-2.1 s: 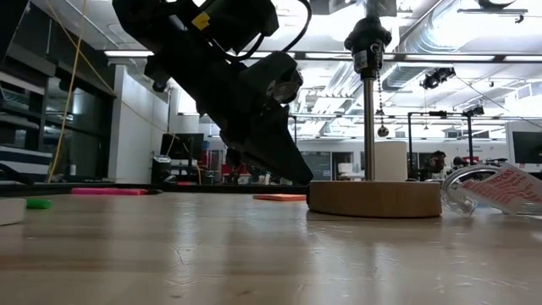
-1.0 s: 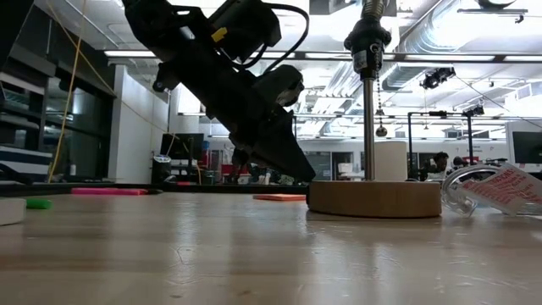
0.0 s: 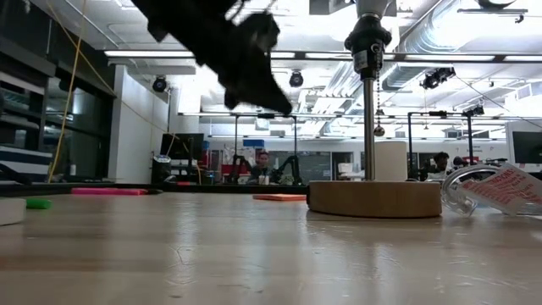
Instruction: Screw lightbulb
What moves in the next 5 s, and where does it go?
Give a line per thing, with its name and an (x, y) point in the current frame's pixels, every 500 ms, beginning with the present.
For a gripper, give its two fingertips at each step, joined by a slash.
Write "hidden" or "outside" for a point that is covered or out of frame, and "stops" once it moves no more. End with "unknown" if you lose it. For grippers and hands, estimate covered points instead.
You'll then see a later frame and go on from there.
robot's left gripper: (290, 112)/(291, 110) (304, 23)/(306, 17) outside outside outside (310, 4)/outside (310, 4)/outside (310, 4)/outside (309, 9)/(310, 3) (304, 26)/(305, 20) (294, 24)/(296, 18)
robot's right gripper: outside/(372, 15) outside/(372, 15) outside/(372, 17) outside/(370, 20) outside/(370, 21) outside/(370, 23) outside/(370, 22) outside/(375, 13) outside outside outside

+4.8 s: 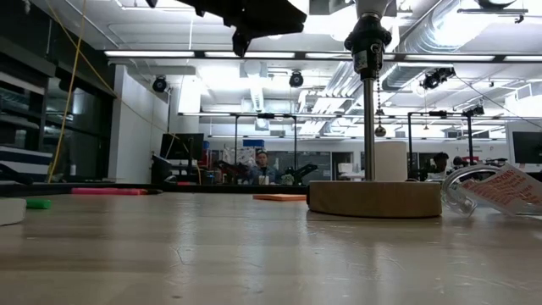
robot's left gripper: (303, 26)/(305, 21) (278, 24)/(278, 21) (315, 23)/(315, 23) (313, 32)/(313, 32) (317, 17)/(317, 17) outside outside outside outside outside outside
robot's right gripper: outside (468, 3)/(467, 4) outside outside outside outside (388, 0)/(388, 0) (393, 5)/(393, 5) (393, 3)/(393, 3) outside outside

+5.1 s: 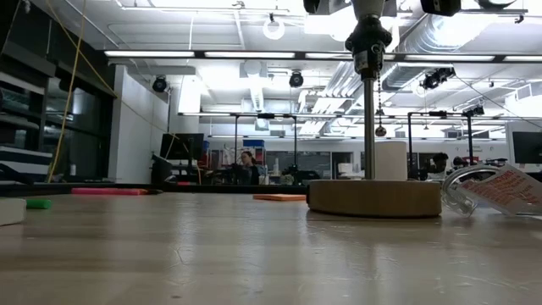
white light bulb: (368, 0) (367, 0) (366, 0) (366, 0) (371, 13) (389, 76) (407, 140) (409, 180) (404, 183) (400, 183) (395, 183)
clear power cord with warning tag: (493, 191) (493, 191) (493, 191) (493, 191) (492, 191) (487, 196) (483, 200) stops
robot's left gripper: outside outside outside outside outside (366, 10)/(366, 10) (347, 54)/(347, 54) (327, 54)/(327, 54) (265, 50)/(265, 50) (247, 55)/(247, 55) (242, 63)/(242, 63)
robot's right gripper: outside outside outside outside outside outside outside outside (488, 115)/(493, 121) (403, 149)/(434, 167) (391, 173)/(424, 182)

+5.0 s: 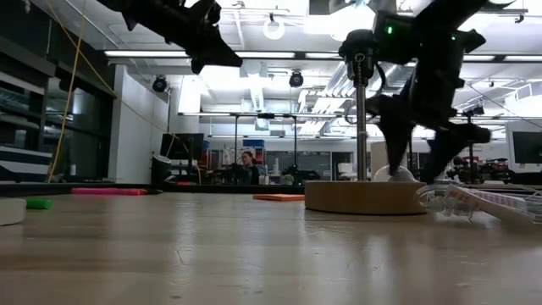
white light bulb: (395, 183) (410, 184) (403, 137) (396, 90) (356, 9) (355, 1) (360, 0) (362, 0) (358, 0) (355, 0) (354, 0)
robot's left gripper: (242, 63)/(242, 63) (243, 60)/(243, 60) (245, 56)/(245, 56) (250, 38)/(250, 38) outside outside outside outside outside outside (247, 27)/(247, 27)
robot's right gripper: (391, 173)/(424, 182) (400, 187)/(431, 190) (405, 202)/(427, 202) (368, 104)/(382, 112) (333, 3)/(341, 19) (340, 4)/(349, 18) (346, 6)/(356, 18) outside/(362, 12) outside/(357, 3) (349, 2)/(363, 9) (339, 5)/(353, 13)

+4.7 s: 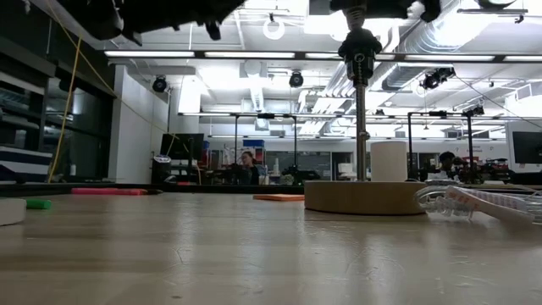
robot's left gripper: outside (242, 31)/(242, 31) (239, 35)/(239, 35) (239, 35)/(239, 35) (250, 3)/(250, 3) outside outside (277, 4)/outside (277, 8)/outside stops
robot's right gripper: (336, 6)/(349, 14) (339, 8)/(353, 16) (344, 15)/(359, 23) (345, 31)/(360, 39) (340, 33)/(356, 42) (335, 30)/(351, 38) (326, 21)/(342, 29) (328, 23)/(344, 33) (336, 33)/(352, 44) (332, 37)/(348, 47) (324, 33)/(348, 50)

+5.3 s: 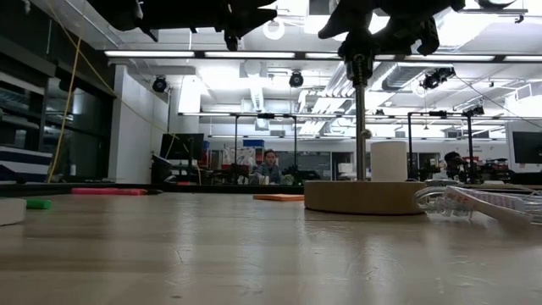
white light bulb: (360, 4) (364, 4) (367, 4) (368, 4) (366, 4) (355, 5) (347, 6) stops
robot's left gripper: (277, 11)/outside (275, 15)/(276, 3) (267, 9)/outside (267, 12)/(268, 0) (264, 4)/outside outside outside outside outside outside outside
robot's right gripper: (324, 33)/(353, 50) (324, 33)/(353, 49) (335, 12)/(362, 28) (327, 15)/(354, 34) (323, 17)/(349, 37) (308, 16)/(332, 42) (325, 3)/(350, 26) outside/(360, 17) outside/(382, 2) outside (392, 7)/(392, 8)

